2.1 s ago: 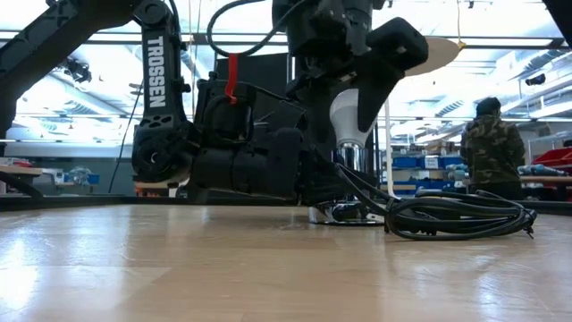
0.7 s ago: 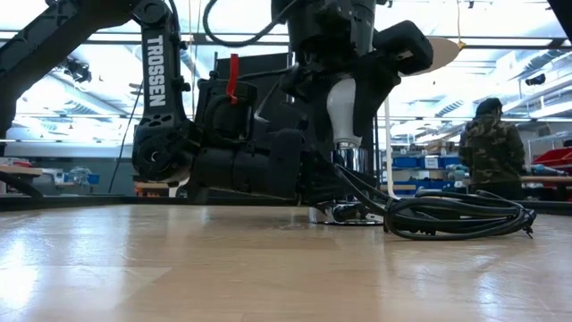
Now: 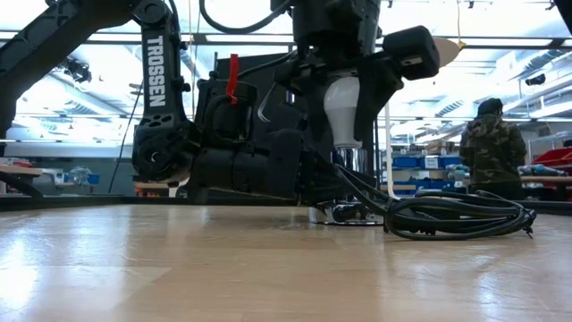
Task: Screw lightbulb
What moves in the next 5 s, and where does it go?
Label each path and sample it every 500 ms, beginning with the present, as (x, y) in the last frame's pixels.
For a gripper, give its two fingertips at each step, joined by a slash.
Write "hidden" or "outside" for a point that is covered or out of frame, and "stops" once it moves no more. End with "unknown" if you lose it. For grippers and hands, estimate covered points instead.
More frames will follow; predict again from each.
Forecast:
robot's right gripper: (355, 142)/(316, 143) (349, 141)/(315, 146) (342, 142)/(317, 148) (331, 143)/(326, 150) (319, 144)/(336, 152) (318, 146)/(353, 153) (313, 144)/(351, 154) (311, 137)/(359, 149) (310, 130)/(357, 146) (301, 105)/(344, 126) (297, 59)/(323, 89)

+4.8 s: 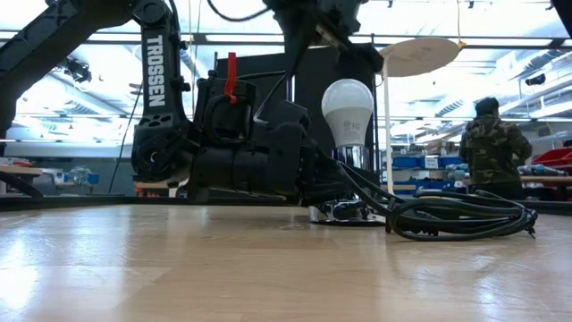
robot's right gripper: (290, 75)/(327, 103) (323, 48)/(310, 75) (373, 77)/(319, 82) (369, 88)/(314, 92) (370, 117)/(315, 120) (376, 142)/(319, 143) (361, 142)/(322, 142) (358, 140)/(324, 143) (344, 135)/(330, 145) (332, 132)/(339, 147) (321, 134)/(350, 148)

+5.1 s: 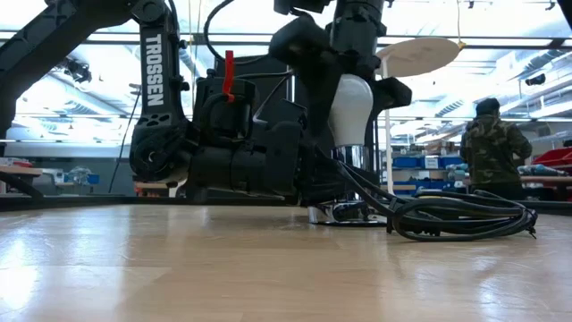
robot's right gripper: (319, 135)/(352, 148) (316, 139)/(357, 149) (307, 129)/(352, 145) (304, 122)/(349, 140) (309, 115)/(344, 139) (330, 111)/(331, 136) (354, 121)/(316, 128) (368, 127)/(315, 126) (371, 133)/(313, 128) (371, 143)/(326, 140) (363, 142)/(324, 141)

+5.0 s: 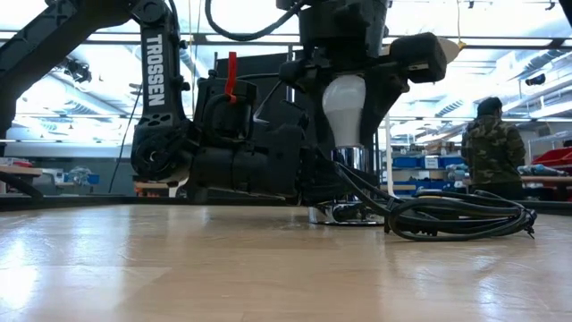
coiled black power cord: (450, 214) (449, 214) (447, 214) (443, 214) (428, 215) (425, 215) stops
robot's right gripper: (363, 142)/(324, 141) (356, 136)/(331, 143) (342, 142)/(343, 156) (324, 148)/(353, 158) (317, 150)/(359, 159) (311, 144)/(356, 155) (314, 133)/(362, 147) (312, 121)/(348, 144) (338, 115)/(337, 140) (368, 125)/(315, 131) (374, 135)/(311, 131)

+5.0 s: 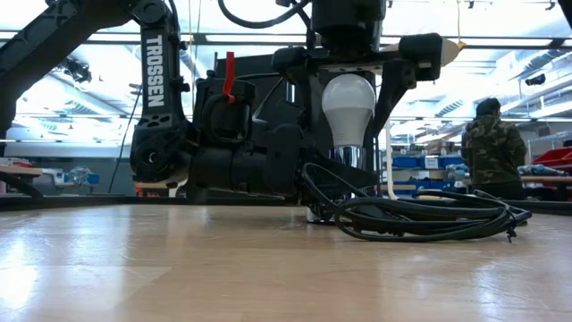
white light bulb: (348, 114) (344, 115) (339, 115) (334, 115) (335, 115) (340, 116) (348, 115) (346, 115) stops
coiled black power cord: (421, 215) (421, 215) (412, 213) (402, 212) (389, 209) stops
robot's right gripper: (374, 135)/(311, 131) (358, 149)/(316, 145) (352, 159)/(315, 158) (326, 154)/(322, 163) (311, 151)/(336, 166) (321, 152)/(346, 164) (357, 155)/(377, 163) (341, 149)/(361, 161) (328, 144)/(345, 157) (330, 146)/(348, 156) (326, 148)/(359, 157)

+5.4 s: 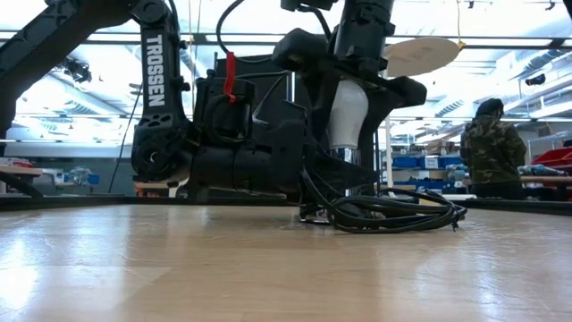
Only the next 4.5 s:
robot's right gripper: (322, 147)/(359, 157) (312, 135)/(353, 152) (327, 133)/(358, 148) (334, 112)/(348, 131) (352, 114)/(314, 122) (352, 127)/(310, 131) (348, 138)/(313, 143) (339, 139)/(323, 146) (334, 138)/(338, 148) (320, 138)/(356, 150)

